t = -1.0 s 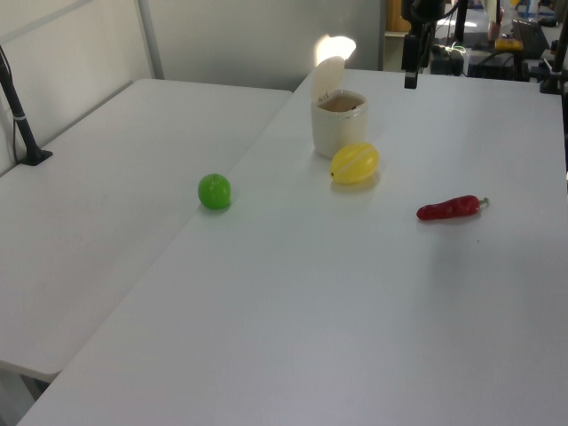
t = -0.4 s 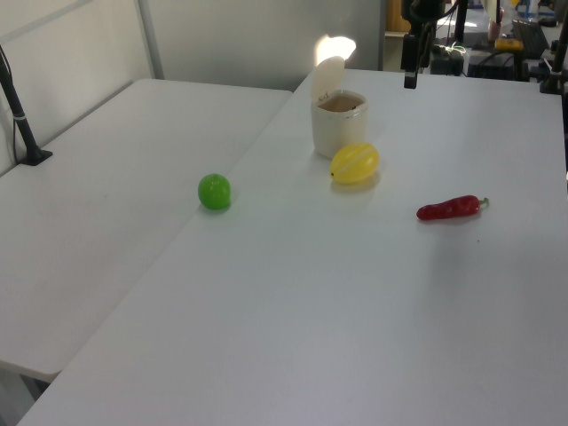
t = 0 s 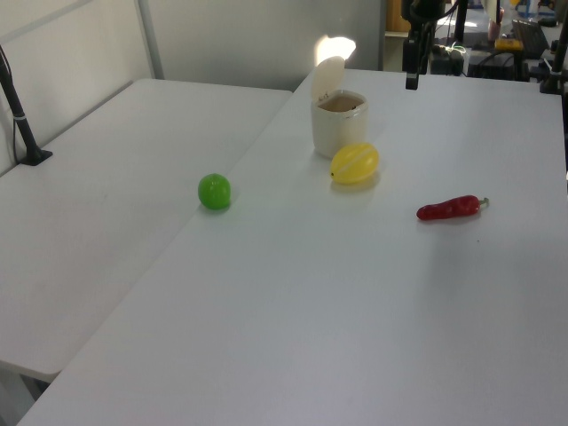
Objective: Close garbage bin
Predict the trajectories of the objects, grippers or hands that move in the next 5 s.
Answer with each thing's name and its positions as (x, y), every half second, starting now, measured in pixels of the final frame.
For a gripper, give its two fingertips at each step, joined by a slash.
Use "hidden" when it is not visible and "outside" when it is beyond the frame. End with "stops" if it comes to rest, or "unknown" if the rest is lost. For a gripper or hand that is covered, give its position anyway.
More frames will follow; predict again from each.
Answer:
white garbage bin lid: (328, 79) (328, 79) (328, 79) (328, 79) (328, 79) (328, 79) (328, 79) (329, 80) (332, 84) (336, 92) (338, 97)
gripper: (420, 73)/(411, 88) (415, 84)/(415, 84) (411, 82)/(411, 83) (382, 67)/(382, 67) (364, 51)/(364, 51) (347, 36)/(346, 36) (335, 46)/(334, 47) (332, 53)/(332, 53) (339, 68)/(339, 68) (344, 86)/(344, 86) (346, 95)/(346, 95)

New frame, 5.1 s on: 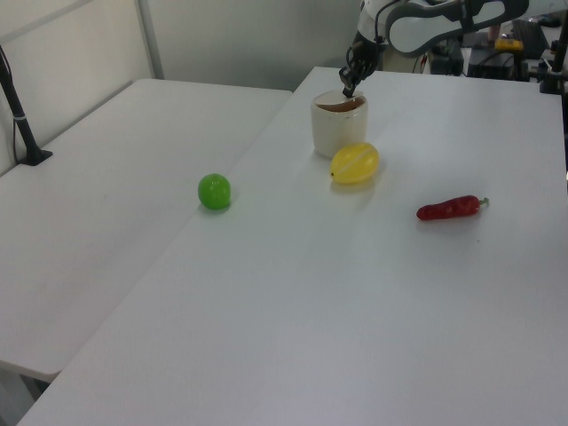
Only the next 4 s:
gripper: (347, 95)/(346, 95) (351, 102)/(351, 102) (351, 103)/(351, 103) (351, 102)/(351, 102) (349, 85)/(349, 85) (365, 90)/(364, 90) (405, 98)/(405, 99) (431, 86)/(429, 91) (436, 69)/(426, 89)

